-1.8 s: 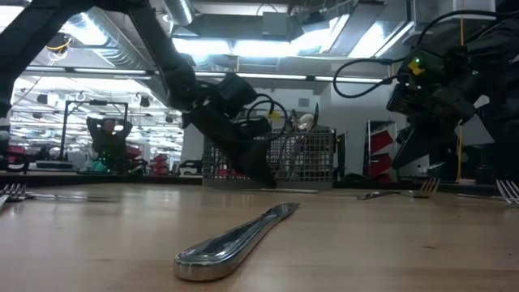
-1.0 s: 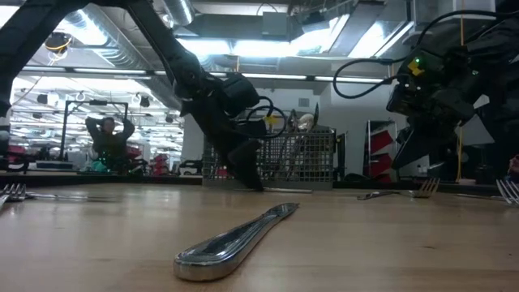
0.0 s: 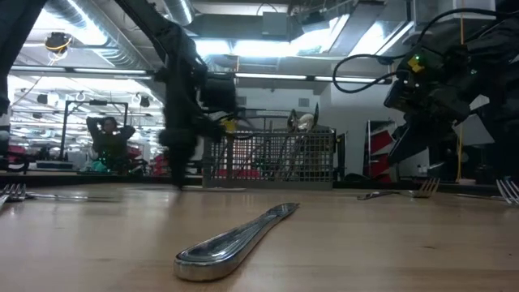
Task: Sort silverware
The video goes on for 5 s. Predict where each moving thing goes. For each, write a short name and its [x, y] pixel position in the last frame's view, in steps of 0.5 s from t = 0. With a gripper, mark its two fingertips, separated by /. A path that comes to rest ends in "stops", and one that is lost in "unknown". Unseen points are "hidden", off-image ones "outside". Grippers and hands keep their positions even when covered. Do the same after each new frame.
silver table knife: [191, 189] [146, 188] [118, 188] [118, 188] [116, 188] stops
robot's left gripper: [173, 192]/[172, 192] [136, 181]/[135, 181] [133, 181]/[133, 181] [184, 185]/[184, 185] [166, 190]/[166, 190] [153, 196]/[153, 196] [137, 194]/[137, 194] [128, 140]/[129, 140] [116, 144]/[116, 144] [120, 146]/[120, 146] [106, 160]/[106, 160]

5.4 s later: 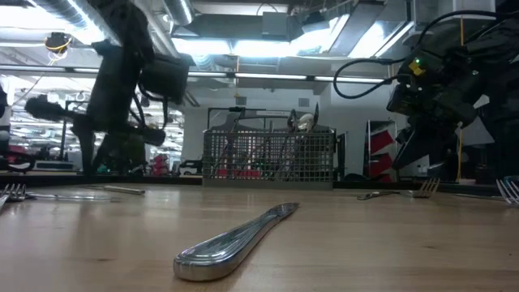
robot's left gripper: [87, 179]/[87, 180] [97, 188]/[98, 188] [91, 185]/[91, 186] [77, 184]/[77, 184] [84, 186]/[91, 186] [97, 183]/[118, 183] [99, 173]/[117, 174] [104, 173]/[121, 173] [103, 181]/[120, 180] [100, 192]/[117, 192] [111, 194]/[114, 194]

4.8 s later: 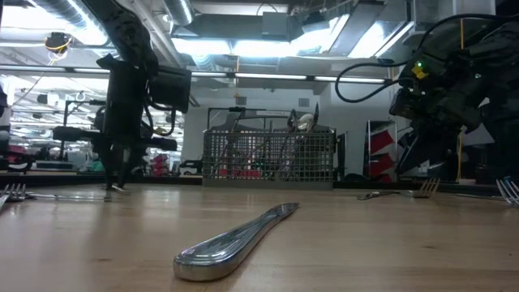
silver table knife: [115, 188] [117, 188] [161, 181] [193, 170] [215, 158] [231, 145] [250, 129] [249, 127] [229, 129] [218, 133] [221, 143]
robot's left gripper: [108, 194]/[115, 194] [117, 189]/[121, 189] [161, 182]/[165, 181] [194, 171]/[198, 169] [216, 158]/[219, 156] [234, 142]/[237, 139] [253, 115]/[255, 112] [247, 106]/[249, 104] [227, 91]/[228, 89] [217, 109]/[219, 108] [225, 131]/[228, 130]

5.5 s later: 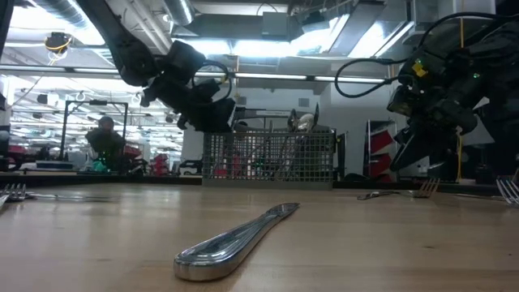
silver fork: [416, 191] [416, 191] [416, 191] [416, 191] [416, 191] [416, 191] [416, 191] [416, 191] [415, 191] [411, 186] [394, 165]
robot's left gripper: [226, 135]/[231, 135] [227, 129]/[236, 128] [218, 114]/[226, 109] [212, 124]/[216, 119] [213, 123]/[216, 117] [214, 122]/[216, 117] [212, 125]/[214, 120] [204, 135]/[207, 130] [206, 134]/[208, 128] [206, 132]/[208, 126] [207, 96]/[206, 90]
robot's right gripper: [397, 167]/[392, 169] [397, 164]/[392, 168] [370, 126]/[372, 135] [372, 120]/[370, 125] [429, 136]/[426, 141] [436, 153]/[429, 152] [437, 183]/[431, 176] [432, 189]/[426, 182] [435, 202]/[429, 194] [429, 195]/[429, 194] [412, 150]/[412, 150]

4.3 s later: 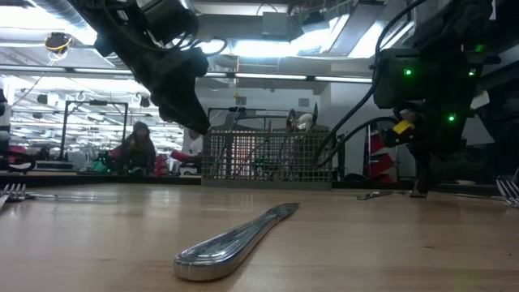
silver fork: [414, 191] [407, 178] [375, 146] [337, 137] [298, 128] [259, 118] [253, 137] [252, 144] stops
robot's left gripper: [206, 133]/[208, 128] [208, 119]/[208, 113] [193, 84]/[192, 78] [172, 81]/[170, 74] [168, 82]/[166, 74] [168, 83]/[166, 74] [168, 83]/[166, 74] [167, 87]/[165, 78] [164, 93]/[163, 83] [170, 70]/[167, 57] [150, 53]/[139, 31]
robot's right gripper: [427, 196]/[427, 195] [419, 171]/[419, 171] [385, 111]/[385, 111] [328, 48]/[328, 48] [281, 45]/[281, 45] [272, 83]/[272, 83] [263, 105]/[264, 106] [262, 109]/[264, 112] [264, 98]/[268, 103] [283, 59]/[284, 63] [308, 52]/[305, 58]

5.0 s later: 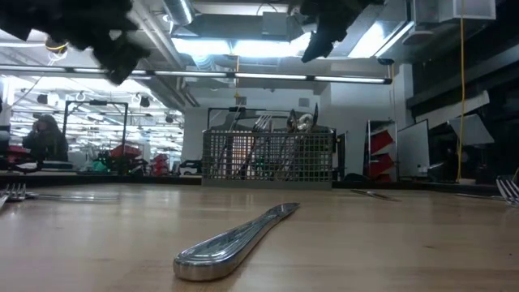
silver fork: [6, 197] [6, 197] [6, 197] [6, 197] [7, 197] [8, 196] [54, 168] [130, 122] [205, 76] [230, 70] [237, 95]
robot's left gripper: [150, 53]/[139, 31] outside/[16, 101] outside/[9, 164] outside/[21, 190] [9, 196]/[40, 188] [19, 193]/[27, 191] [50, 179]/[50, 179] [141, 135]/[141, 135] [218, 58]/[218, 58] [227, 26]/[227, 26] [230, 65]/[230, 65]
robot's right gripper: [308, 52]/[305, 58] [308, 33]/[301, 42] [314, 34]/[305, 41] [353, 55]/[339, 63] [374, 114]/[358, 121] [395, 138]/[379, 145] [394, 142]/[378, 148] [396, 144]/[380, 150] [387, 109]/[375, 115] [366, 117]/[363, 122] [368, 155]/[372, 157]

